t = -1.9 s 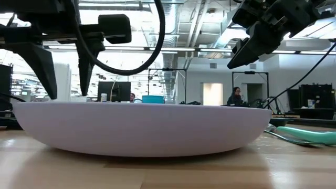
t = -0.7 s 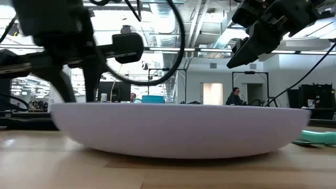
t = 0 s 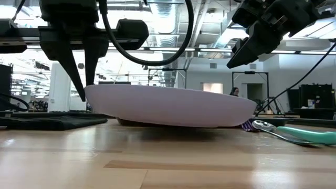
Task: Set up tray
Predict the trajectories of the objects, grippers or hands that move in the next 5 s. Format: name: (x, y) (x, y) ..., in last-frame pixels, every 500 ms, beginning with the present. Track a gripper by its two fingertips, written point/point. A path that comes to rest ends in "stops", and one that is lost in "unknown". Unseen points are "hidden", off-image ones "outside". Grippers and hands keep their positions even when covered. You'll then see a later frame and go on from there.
lavender plate: (170, 106) (171, 103) (172, 101) (172, 100) (171, 108) (171, 114) stops
robot's left gripper: (88, 101)/(88, 101) (116, 65)/(116, 65) (131, 86)/(131, 86) (139, 100)/(139, 100) (136, 111)/(136, 111) (135, 116)/(133, 117) (140, 112)/(131, 116) (130, 74)/(120, 70) (116, 18)/(102, 3) (102, 31)/(101, 21) (104, 36)/(103, 27)
robot's right gripper: (234, 62)/(229, 66) (234, 62)/(229, 66) (234, 62)/(229, 67) (235, 63)/(229, 67) (234, 62)/(229, 67) (235, 63)/(229, 67) (235, 63)/(229, 67) (232, 59)/(226, 64) (272, 65)/(268, 71) outside outside

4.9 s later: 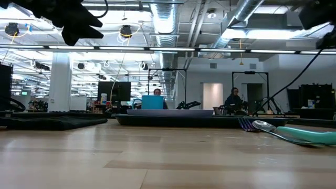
blue bowl: hidden hidden hidden hidden hidden hidden (270, 35) (213, 56) (184, 79) (173, 92) (172, 100)
robot's left gripper: (103, 35)/(102, 26) (105, 31)/(104, 22) (105, 31)/(104, 22) (105, 32)/(103, 22) (105, 31)/(103, 22) (105, 31)/(103, 22) (107, 26)/(104, 15) (107, 13)/(102, 0) (104, 8)/outside (103, 5)/outside (102, 6)/outside
robot's right gripper: outside outside outside outside outside outside (277, 59)/(277, 60) (203, 67)/(203, 67) (182, 90)/(182, 90) (179, 97)/(179, 97) (181, 101)/(181, 101)

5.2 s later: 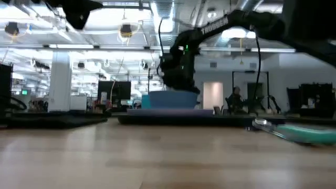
black cloth napkin: (50, 123) (50, 123) (50, 123) (50, 123) (50, 123) (50, 123) (50, 123) (50, 123) (50, 123) (49, 121) (59, 101)
robot's left gripper: (102, 5)/outside (102, 5)/outside (102, 5)/outside (102, 6)/outside (107, 29)/(100, 16) (128, 53)/(125, 45) (77, 89)/(73, 80) (39, 85)/(24, 81) (26, 126)/(6, 133) (18, 131)/(13, 133) (37, 87)/(37, 87)
robot's right gripper: (182, 107)/(182, 107) (181, 107)/(182, 107) (180, 105)/(183, 107) (187, 84)/(191, 88) (198, 26)/(200, 32) (223, 8)/(225, 16) (225, 10)/(224, 19) (220, 20)/(218, 28) (220, 19)/(219, 28) (220, 20)/(219, 28) (220, 21)/(217, 30)

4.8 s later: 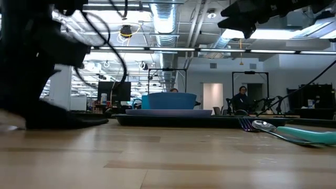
black cloth napkin: (48, 116) (81, 72) (118, 54) (122, 57) (128, 57) (134, 55) (147, 51) (188, 41) (232, 39) (248, 79) (258, 97)
robot's left gripper: (26, 112)/(25, 112) (69, 34)/(69, 34) outside (111, 3)/(111, 3) (111, 4)/(111, 3) (113, 5)/(111, 3) outside outside outside outside outside
robot's right gripper: (221, 17)/(218, 26) (210, 22)/(207, 28) (191, 17)/(188, 24) (151, 5)/(152, 12) (128, 12)/(130, 17) (137, 19)/(137, 19) (144, 16)/(144, 16) outside outside (237, 54)/(237, 54) (242, 73)/(242, 73)

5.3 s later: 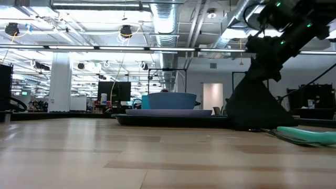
black cloth napkin: (258, 105) (248, 104) (240, 104) (240, 91) (244, 60) (256, 39) (256, 60) (261, 87) (252, 97) (236, 100) (236, 107)
robot's right gripper: (241, 86)/(241, 86) (240, 100)/(240, 100) (229, 93)/(229, 93) (231, 88)/(231, 88) (245, 22)/(245, 22) (252, 11)/(252, 11) (262, 2)/(262, 2) (250, 60)/(250, 60) (239, 79)/(239, 79) (229, 93)/(229, 93) (229, 113)/(229, 113)

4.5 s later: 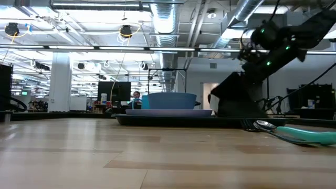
black cloth napkin: (236, 100) (236, 107) (235, 114) (235, 114) (235, 114) (236, 117) (236, 117) (236, 117) (237, 117) (239, 117) (242, 117)
robot's left gripper: outside outside outside outside outside outside (117, 4)/outside stops
robot's right gripper: (229, 93)/(229, 93) (229, 113)/(229, 113) (230, 115)/(230, 115) (230, 116)/(231, 116) (229, 111)/(232, 111) (235, 98)/(241, 97) (237, 104)/(238, 105) (251, 125)/(251, 125) (268, 124)/(268, 124) (260, 122)/(260, 122) (252, 118)/(252, 118)

